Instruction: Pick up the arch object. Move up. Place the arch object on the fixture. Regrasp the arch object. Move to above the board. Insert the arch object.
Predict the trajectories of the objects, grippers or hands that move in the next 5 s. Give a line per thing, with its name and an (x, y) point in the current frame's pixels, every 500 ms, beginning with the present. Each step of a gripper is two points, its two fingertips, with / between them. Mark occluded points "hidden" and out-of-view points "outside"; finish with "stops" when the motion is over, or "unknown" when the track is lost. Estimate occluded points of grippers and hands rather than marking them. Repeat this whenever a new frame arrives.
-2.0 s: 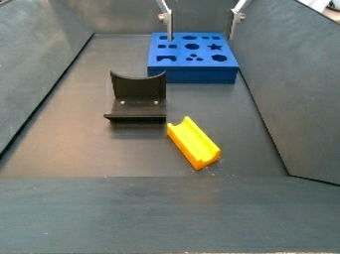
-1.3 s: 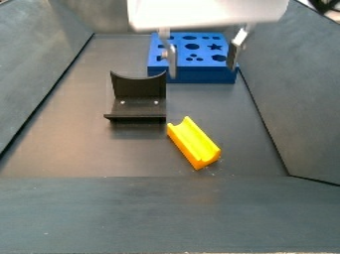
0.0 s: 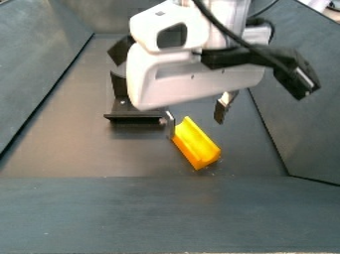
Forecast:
yellow arch block: (193, 143) (193, 143) (192, 143) (190, 144) (192, 144) (193, 141) (196, 130) (197, 116) (198, 101) (201, 83) (204, 65)
gripper: (173, 134)/(215, 122) (175, 152)/(213, 136) (176, 162)/(210, 144) (185, 157)/(201, 149) (188, 160)/(204, 151) (187, 154)/(203, 146) (190, 141)/(207, 133) (190, 129)/(208, 121) (191, 115)/(210, 107) (193, 99)/(213, 92) (196, 78)/(218, 71)

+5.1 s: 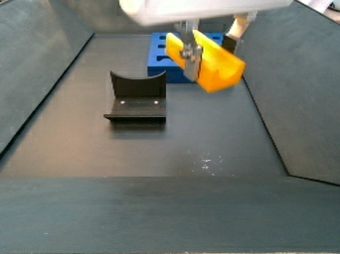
yellow arch block: (205, 61) (178, 29) (160, 14) (151, 14) (146, 20) (142, 23) (141, 34) (140, 54) (139, 76) hidden (140, 91)
gripper: (196, 73)/(218, 67) (164, 38)/(187, 38) (147, 18)/(168, 20) (139, 28)/(160, 30) (135, 33)/(157, 33) (130, 32)/(152, 32) (128, 41)/(150, 40) (134, 68)/(154, 68) (136, 89)/(153, 88) (122, 96)/(161, 95) (118, 77)/(159, 76)

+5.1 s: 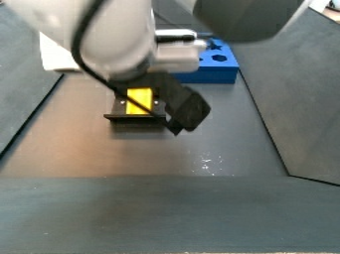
gripper: (117, 73)/(159, 72) (111, 49)/(156, 46) (109, 13)/(155, 9) (111, 11)/(155, 5) (111, 12)/(156, 6) (111, 10)/(157, 6) (111, 8)/(158, 5) (110, 6)/(158, 3) (116, 36)/(161, 31) (119, 59)/(161, 56) (121, 76)/(160, 72)

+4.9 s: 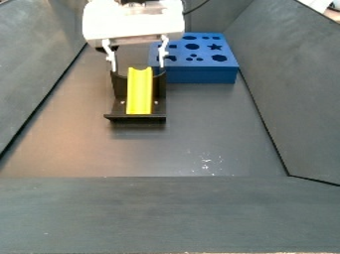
yellow arch block: (140, 91) (140, 91) (140, 82) (140, 58) (137, 32) (133, 9) (132, 1) hidden hidden hidden hidden
gripper: (120, 73)/(160, 69) (121, 86)/(159, 82) (132, 76)/(149, 73) (130, 52)/(149, 49) (125, 25)/(147, 22) outside outside outside outside outside outside

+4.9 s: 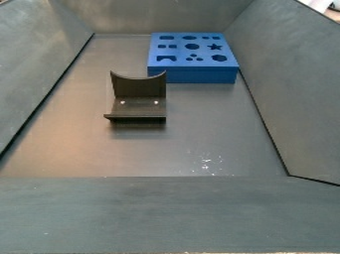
yellow arch block: hidden hidden hidden (176, 2) (173, 7) (168, 13) (167, 21) (167, 30) (167, 35) (166, 37) (167, 38)
gripper: outside outside outside outside outside (160, 0)/(176, 2) (159, 12)/(175, 13) (159, 23)/(174, 23) (159, 27)/(174, 28) (159, 31)/(174, 31) (158, 31)/(173, 32)

